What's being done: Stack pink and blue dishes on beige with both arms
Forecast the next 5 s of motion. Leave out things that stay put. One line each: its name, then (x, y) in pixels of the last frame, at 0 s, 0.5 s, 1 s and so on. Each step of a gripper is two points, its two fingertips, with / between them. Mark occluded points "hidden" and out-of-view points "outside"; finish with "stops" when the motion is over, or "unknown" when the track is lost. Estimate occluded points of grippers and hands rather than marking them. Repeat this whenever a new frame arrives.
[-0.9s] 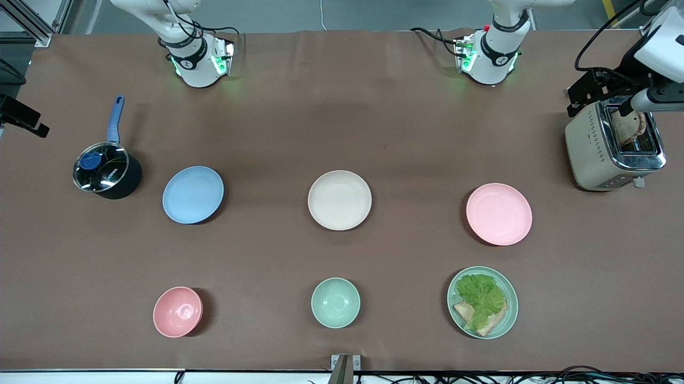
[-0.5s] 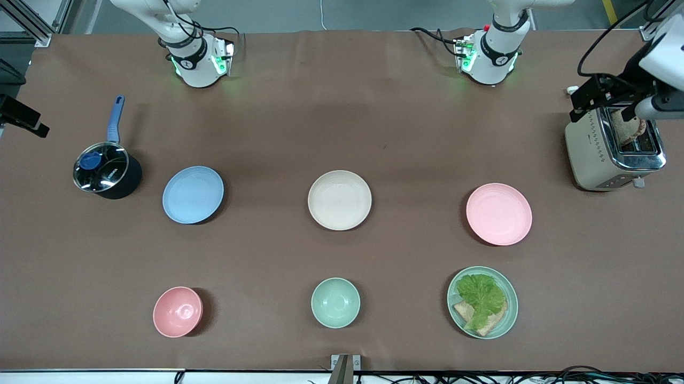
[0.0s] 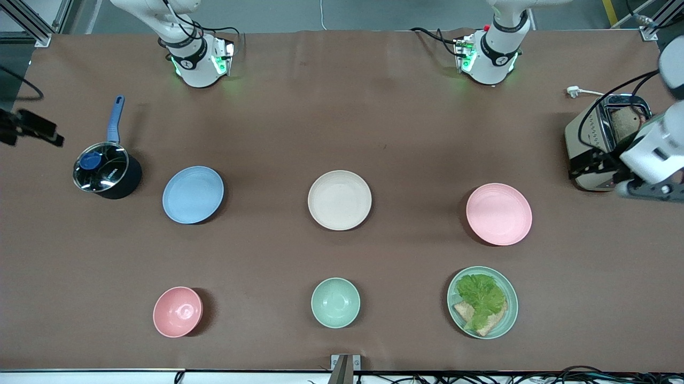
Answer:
blue plate: (193, 194) (193, 194) (193, 194) (193, 194) (194, 194) (197, 195) (182, 193) (158, 190) (218, 198) (285, 199) (312, 194)
pink plate: (499, 213) (499, 213) (499, 213) (499, 213) (491, 212) (461, 216) (415, 209) (361, 196) (338, 196) stops
robot's left gripper: (573, 174)/(614, 177) (550, 198)/(582, 202) (529, 208)/(553, 214) (524, 213)/(535, 215) (528, 218)/(529, 219) (503, 222)/(504, 222) (429, 205)/(430, 205) (390, 190)/(391, 190) (366, 188)/(367, 187) (368, 192)/(370, 191) (373, 200)/(394, 194)
robot's right gripper: (17, 141)/(60, 142) (88, 197)/(120, 192) (130, 207)/(154, 198) (149, 209)/(170, 200) (159, 210)/(175, 203) (171, 206)/(174, 204) (165, 203)/(166, 203) (130, 199)/(131, 198) (183, 202)/(185, 202) (252, 199)/(254, 199) (285, 191)/(287, 191)

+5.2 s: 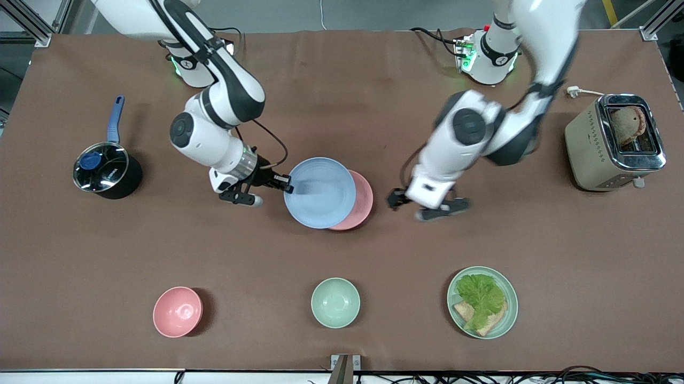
blue plate: (320, 192) (337, 194) stops
robot's left gripper: (395, 207)/(423, 200) (499, 198)/(538, 193) (561, 166)/(609, 168) (573, 130)/(623, 132) (580, 125)/(629, 126) (587, 126)/(636, 126) (586, 125)/(634, 125) (583, 125)/(631, 125) stops
robot's right gripper: (290, 190)/(292, 190) (308, 190)/(310, 190) (312, 193)/(314, 193) (311, 193)/(316, 194) (291, 203)/(311, 206) (223, 212)/(251, 215) (82, 186)/(116, 192) (1, 133)/(43, 141) stops

